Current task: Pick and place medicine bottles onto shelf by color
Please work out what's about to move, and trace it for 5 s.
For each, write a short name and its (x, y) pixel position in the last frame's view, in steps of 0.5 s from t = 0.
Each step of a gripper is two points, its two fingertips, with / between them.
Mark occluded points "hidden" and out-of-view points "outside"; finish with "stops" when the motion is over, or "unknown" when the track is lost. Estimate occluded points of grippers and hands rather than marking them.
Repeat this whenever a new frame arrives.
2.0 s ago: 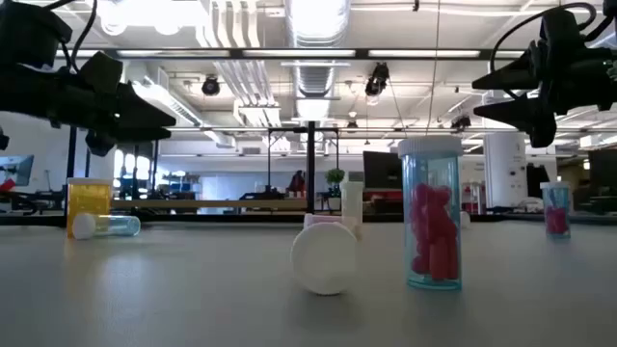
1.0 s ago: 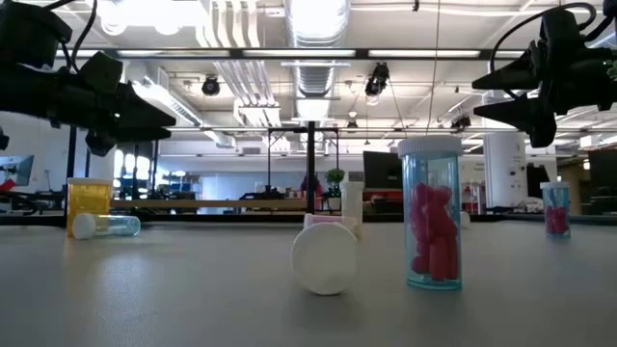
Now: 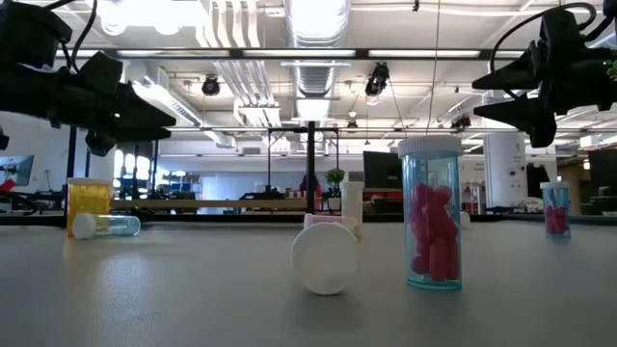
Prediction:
robot's left gripper: (167, 141)/(173, 132) (167, 141)/(173, 132) (167, 141)/(173, 132) (167, 141)/(173, 132) (168, 141)/(173, 132) (167, 141)/(173, 132) (167, 141)/(173, 132) (167, 141)/(173, 132) (167, 141)/(173, 132) (166, 124)/(174, 116) (165, 110)/(176, 103)

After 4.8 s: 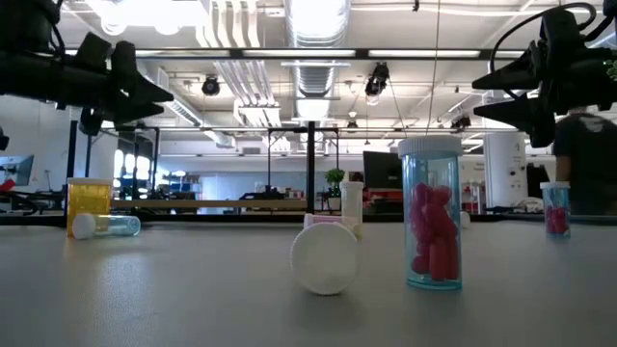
robot's left gripper: (163, 113)/(173, 104) (173, 108)/(187, 102) (193, 141)/(210, 139) (162, 170)/(184, 171) (122, 185)/(148, 188) (101, 198)/(133, 203) (69, 196)/(134, 202) (62, 193)/(134, 197) (75, 194)/(125, 197) (82, 195)/(118, 197) (82, 194)/(116, 196)

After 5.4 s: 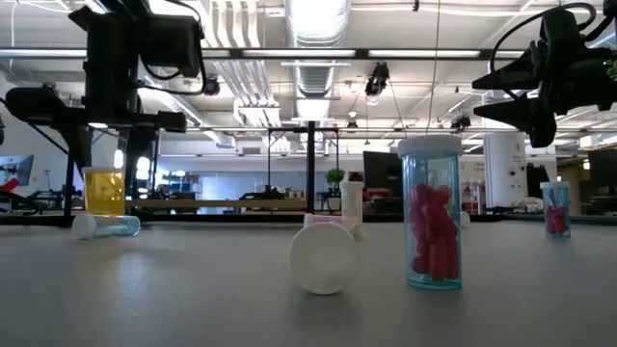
amber pill bottle: (104, 196) (140, 166) (160, 168) (163, 179) (162, 182) stops
robot's left gripper: (96, 180)/(128, 181) (144, 146)/(167, 147) (157, 159)/(174, 163) (163, 172)/(177, 174) (159, 173)/(172, 175) (157, 179)/(169, 182) (158, 179)/(171, 182) (159, 178)/(177, 182) (163, 160)/(187, 164) (182, 142)/(209, 141) (182, 164)/(217, 162)

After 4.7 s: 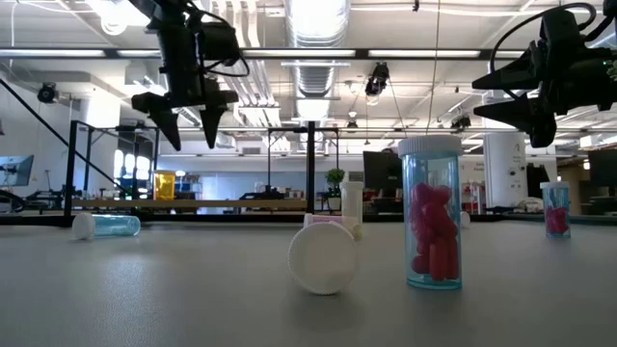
clear pill bottle: (352, 210) (352, 210) (352, 210) (352, 210) (352, 210) (352, 210) (351, 210) (347, 200) (316, 169) (254, 168) (192, 167)
robot's left gripper: (180, 150)/(211, 150) (202, 168)/(238, 162) (254, 171)/(293, 156) (319, 173)/(362, 158) (339, 190)/(386, 179) (338, 191)/(374, 184) (345, 190)/(363, 186) (349, 185)/(365, 181) (309, 134)/(323, 131) (237, 127)/(249, 127) (191, 151)/(202, 152)

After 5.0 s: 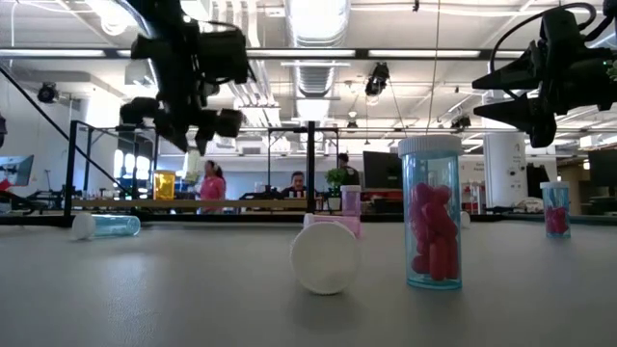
clear pill bottle: (192, 167) (198, 175) (200, 185) stops
robot's left gripper: (191, 151)/(202, 152) (195, 161)/(205, 161) (196, 171)/(207, 171) stops

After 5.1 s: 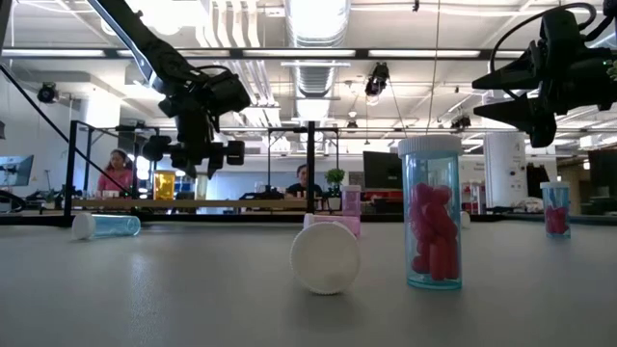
purple pill bottle: (351, 209) (351, 209) (351, 209) (351, 209) (351, 209) (351, 209) (351, 209) (348, 209) (346, 209) (344, 204) (332, 187)
robot's left gripper: (197, 175)/(209, 175) (192, 172)/(215, 174) (197, 159)/(221, 160) (234, 153)/(259, 148) (287, 159)/(312, 150) (329, 164)/(354, 159) (344, 183)/(369, 184) (341, 195)/(366, 197) (345, 196)/(361, 196) (345, 193)/(355, 193) (334, 170)/(345, 170)

